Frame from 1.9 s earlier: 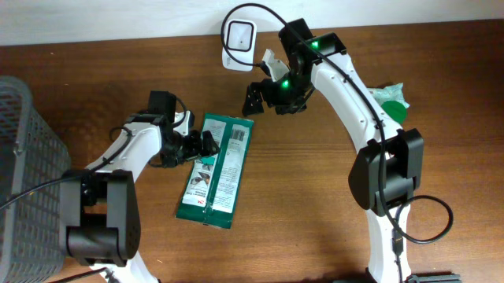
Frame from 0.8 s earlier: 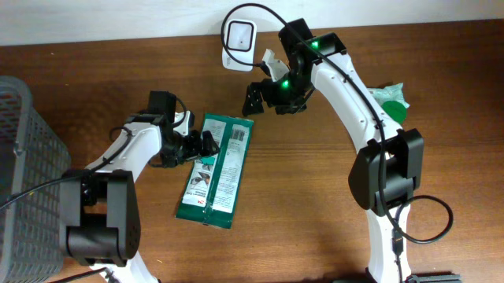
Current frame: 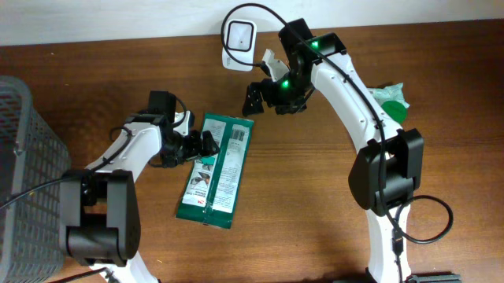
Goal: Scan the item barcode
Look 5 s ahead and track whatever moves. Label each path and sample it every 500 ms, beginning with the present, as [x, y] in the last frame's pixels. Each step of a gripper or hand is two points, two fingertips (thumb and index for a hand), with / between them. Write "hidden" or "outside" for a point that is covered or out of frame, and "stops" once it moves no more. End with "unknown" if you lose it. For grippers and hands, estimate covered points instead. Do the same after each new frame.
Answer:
left gripper: [213, 141]/[217, 152] [213, 141]/[217, 152] [211, 144]/[217, 154] [211, 143]/[217, 154] [170, 158]/[195, 165] [120, 177]/[169, 178] [110, 180]/[164, 181] stops
right gripper: [244, 113]/[259, 112] [244, 113]/[259, 112] [242, 113]/[258, 112] [243, 111]/[259, 110] [279, 138]/[304, 135] [323, 172]/[361, 167] [334, 176]/[376, 171] [337, 174]/[380, 168] stops
hand on the left: outside [92, 141]/[107, 120] [97, 156]/[111, 131] [97, 161]/[111, 136] outside outside outside outside outside outside outside

